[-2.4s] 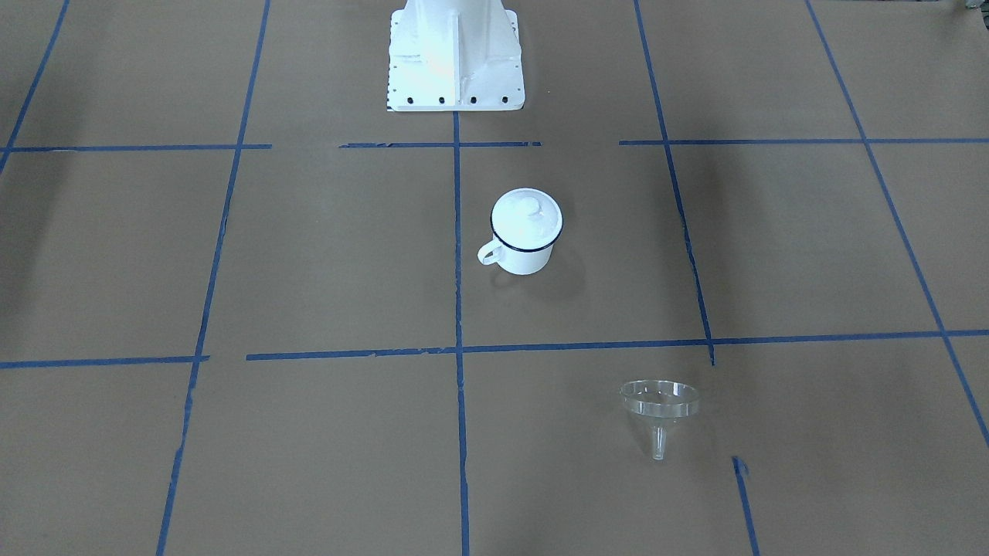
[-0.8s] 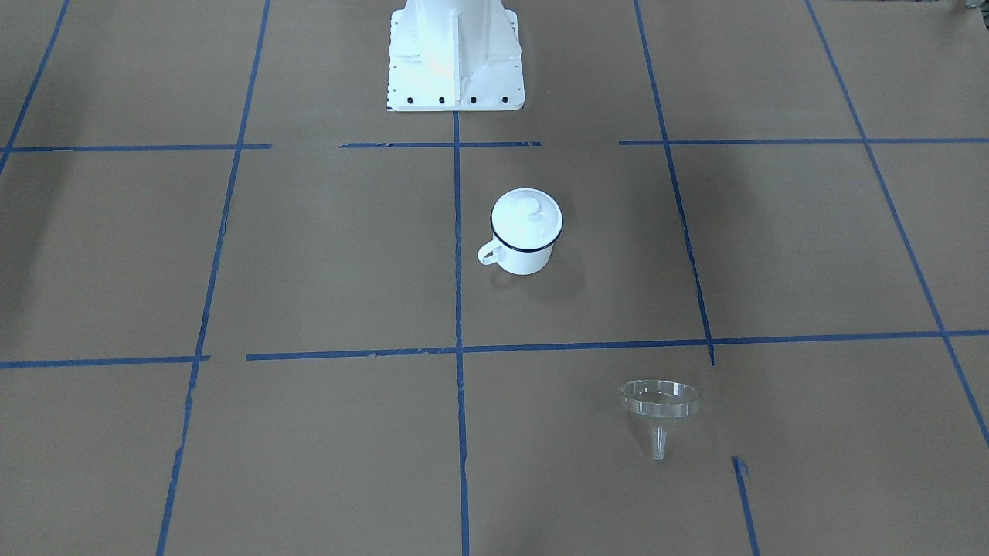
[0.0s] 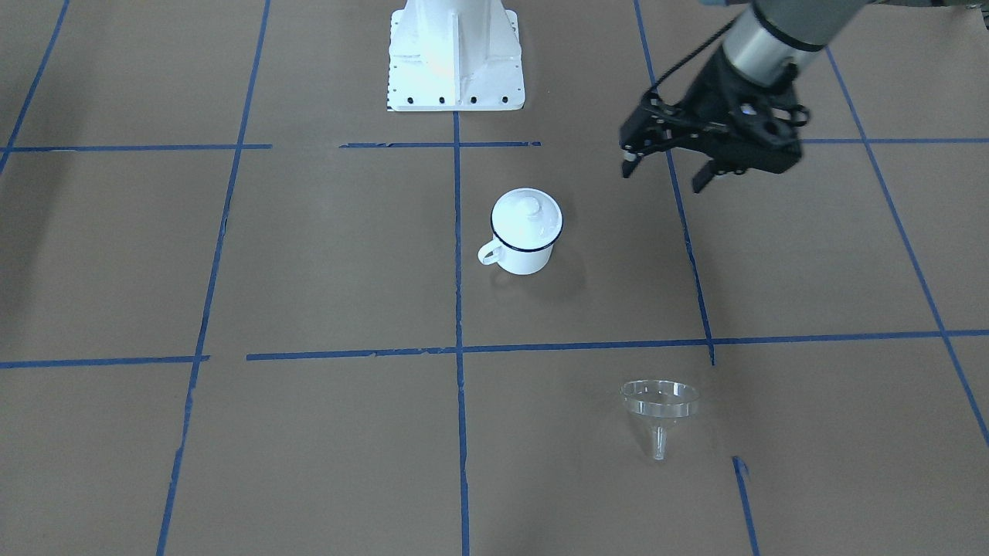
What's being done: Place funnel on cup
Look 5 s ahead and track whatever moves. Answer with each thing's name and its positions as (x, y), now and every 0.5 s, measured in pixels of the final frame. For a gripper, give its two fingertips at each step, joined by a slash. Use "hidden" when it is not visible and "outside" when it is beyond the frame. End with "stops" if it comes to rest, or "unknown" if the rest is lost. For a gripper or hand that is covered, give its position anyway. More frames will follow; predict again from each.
white round lid: (527, 216) (527, 216) (527, 216) (527, 216) (527, 216) (526, 213) (526, 210) (539, 206) (586, 202) (611, 215) (621, 237)
robot's left gripper: (692, 189)/(627, 174) (580, 176)/(519, 167) (564, 199)/(506, 195) (558, 202)/(508, 199) (549, 206)/(511, 204) (544, 208)/(510, 206) (538, 208)/(516, 207) (544, 185)/(521, 184) (593, 183)/(569, 181) (650, 196)/(627, 193) (647, 225)/(626, 223)

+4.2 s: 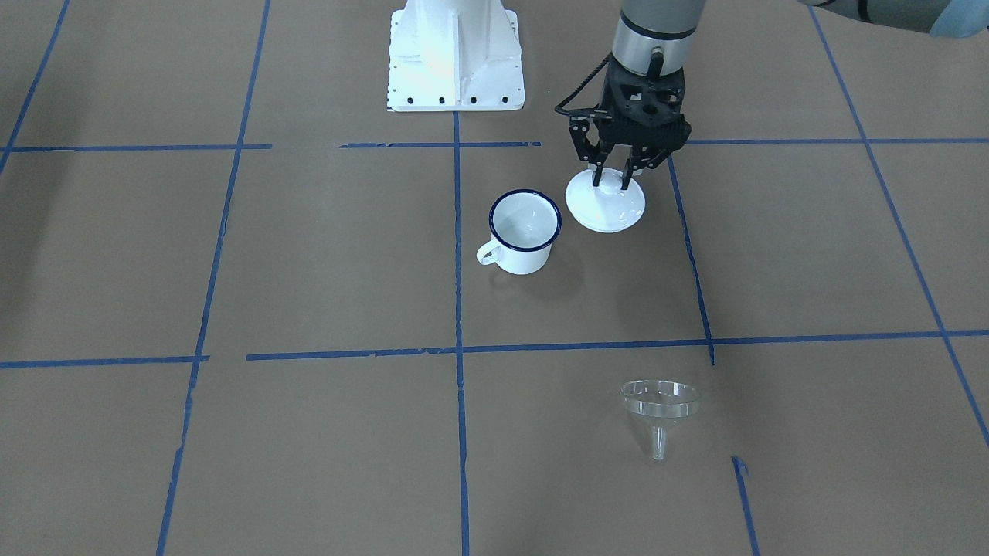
white round lid: (604, 201) (615, 223) (625, 246) (630, 258) stops
clear plastic funnel: (660, 412) (660, 412) (660, 412) (660, 412) (660, 412) (660, 412) (660, 412) (660, 412) (660, 412) (674, 414) (705, 390)
robot's left gripper: (621, 187)/(597, 184) (652, 204)/(631, 201) (647, 235)/(626, 233) (658, 238)/(612, 233) (675, 259)/(617, 257) (660, 294)/(611, 309) (655, 334)/(619, 358) (661, 365)/(627, 391) (668, 397)/(640, 421) (658, 416)/(651, 422) (680, 421)/(679, 422)

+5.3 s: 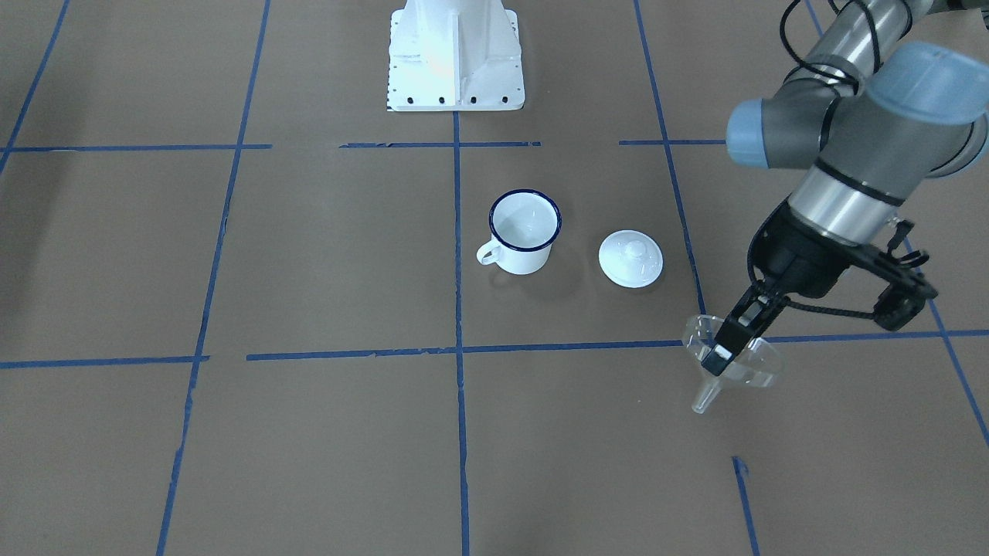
clear plastic funnel: (729, 357) (720, 246) (657, 202) (587, 166) (549, 171) (530, 185) (523, 205) (524, 210) stops
robot's left gripper: (711, 371)/(710, 372) (704, 251)/(703, 252) (603, 185)/(600, 185) (540, 170)/(537, 170) (504, 183)/(501, 183) (491, 179)/(488, 179) (487, 185)/(478, 187) (511, 206)/(471, 211) (544, 211)/(484, 211) (617, 243)/(552, 236) (843, 289)/(772, 272)

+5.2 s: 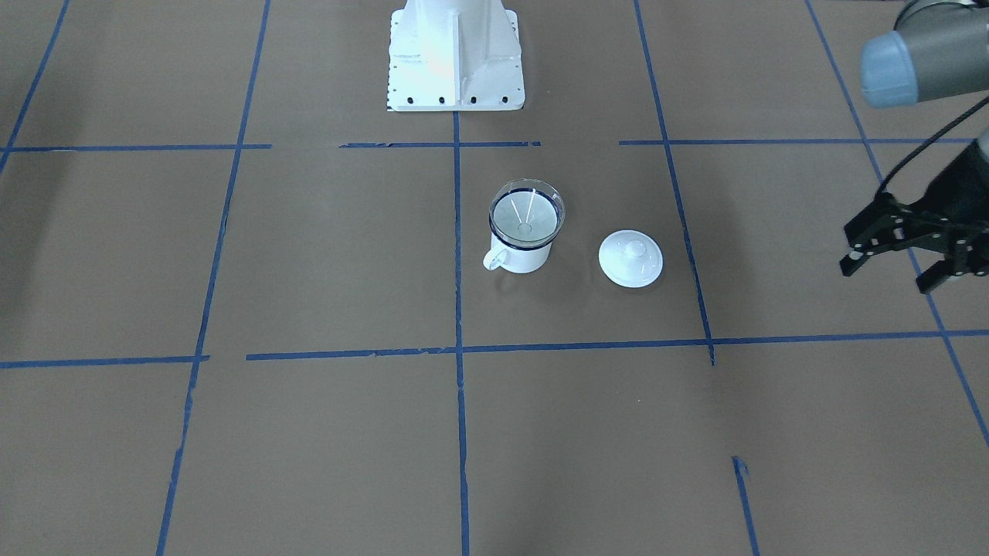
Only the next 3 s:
robot's left gripper: (918, 286)/(847, 270) outside/(973, 214) outside outside outside stops

